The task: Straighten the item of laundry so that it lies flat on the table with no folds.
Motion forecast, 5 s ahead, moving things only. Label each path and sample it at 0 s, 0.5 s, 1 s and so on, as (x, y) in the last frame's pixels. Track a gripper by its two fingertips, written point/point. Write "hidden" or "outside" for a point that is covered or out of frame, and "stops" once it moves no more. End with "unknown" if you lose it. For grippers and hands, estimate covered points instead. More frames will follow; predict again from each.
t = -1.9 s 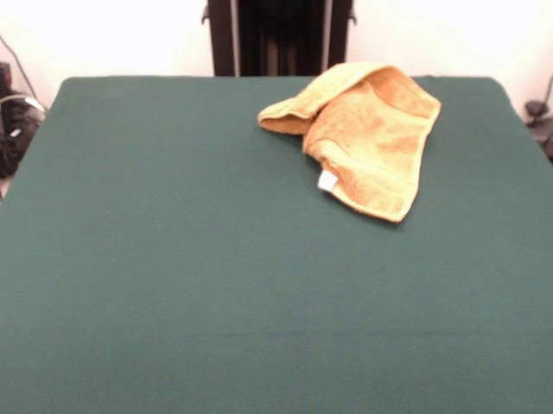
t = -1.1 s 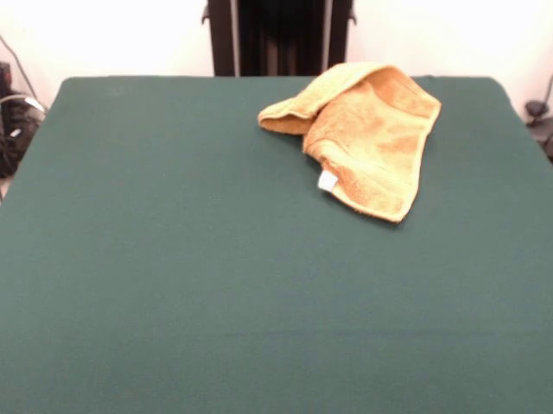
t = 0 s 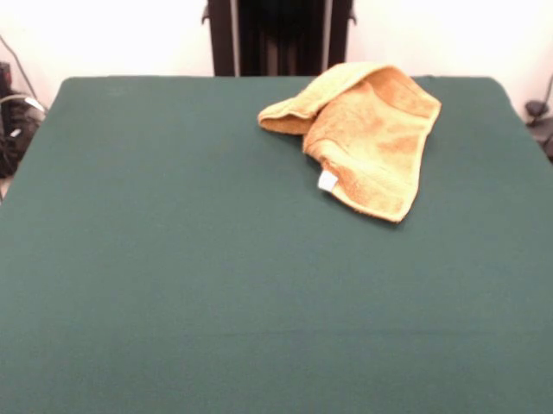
gripper: outside outside outside (387, 7)/(353, 6) (380, 25)/(348, 25) (377, 40)/(346, 41) (374, 47)/(345, 48) (373, 48)/(343, 48) (371, 47)/(342, 48) (373, 51)/(346, 54) (385, 53)/(360, 59)

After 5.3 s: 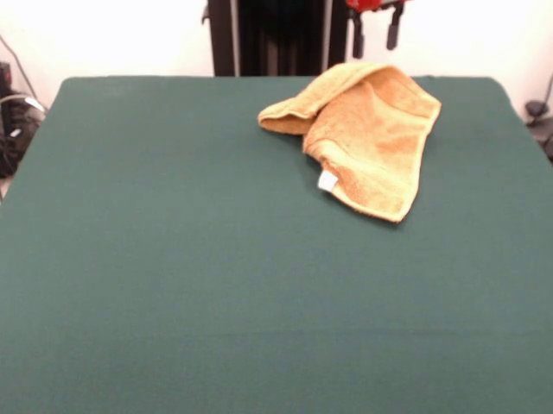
gripper: (390, 52)/(366, 59) (392, 52)/(368, 59) (391, 56)/(367, 63) (388, 56)/(364, 64) (387, 57)/(363, 65) (383, 61)/(361, 70) (381, 63)/(360, 72) (381, 63)/(360, 72) (381, 63)/(360, 72) (381, 63)/(360, 72) (378, 62)/(355, 70)

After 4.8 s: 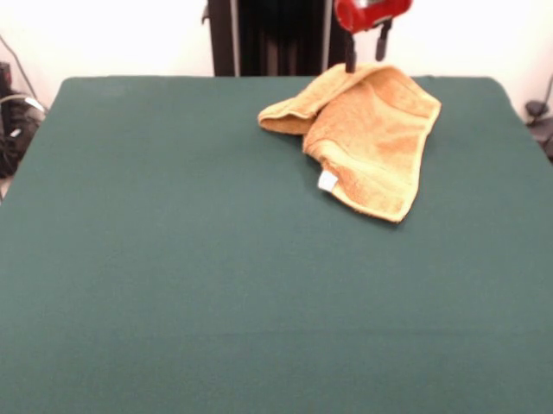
gripper: (379, 63)/(357, 72) (376, 51)/(351, 58) (367, 41)/(340, 46) (355, 42)/(326, 46) (352, 43)/(324, 48) (352, 53)/(323, 58) (351, 63)/(322, 69) (349, 71)/(320, 77) (335, 76)/(304, 80) (317, 77)/(285, 81) (319, 81)/(288, 86)

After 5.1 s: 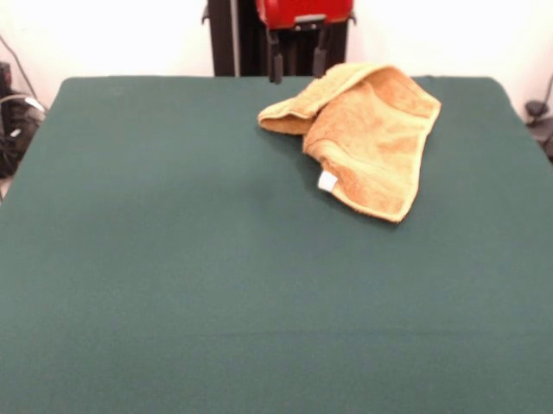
gripper: (317, 80)/(285, 84) (333, 92)/(305, 102) (333, 94)/(312, 108) (349, 93)/(331, 110) (358, 83)/(340, 101) (352, 80)/(334, 99) (322, 105)/(309, 127) (291, 130)/(282, 154) (254, 155)/(245, 181) (200, 193)/(187, 221) (154, 230)/(139, 260)

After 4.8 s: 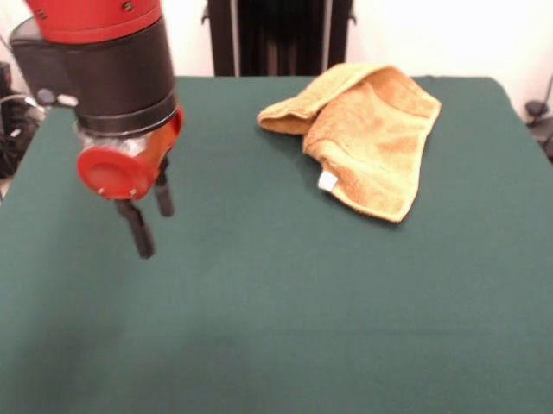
gripper: (170, 218)/(155, 247) (113, 245)/(96, 275) (75, 243)/(55, 270) (60, 242)/(39, 270) (63, 243)/(41, 272) (74, 253)/(51, 285) (71, 275)/(44, 310) (81, 304)/(52, 339) (127, 309)/(103, 345) (126, 287)/(103, 322) (77, 270)/(49, 304)

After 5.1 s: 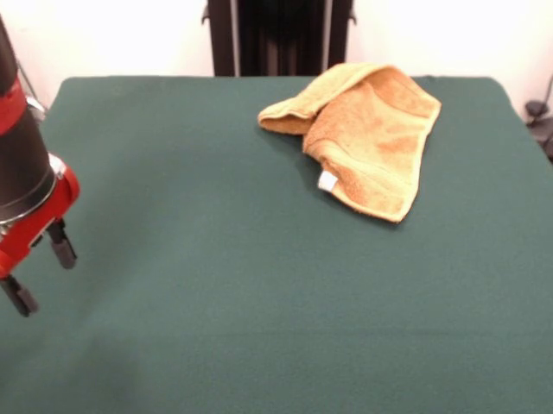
gripper: (74, 270)/(45, 304) (53, 276)/(21, 309) (63, 277)/(34, 308) (89, 264)/(66, 293) (109, 257)/(89, 284) (101, 257)/(80, 284) (95, 263)/(71, 291) (103, 262)/(80, 289) (96, 258)/(73, 285) (90, 254)/(66, 281) (96, 251)/(73, 278)

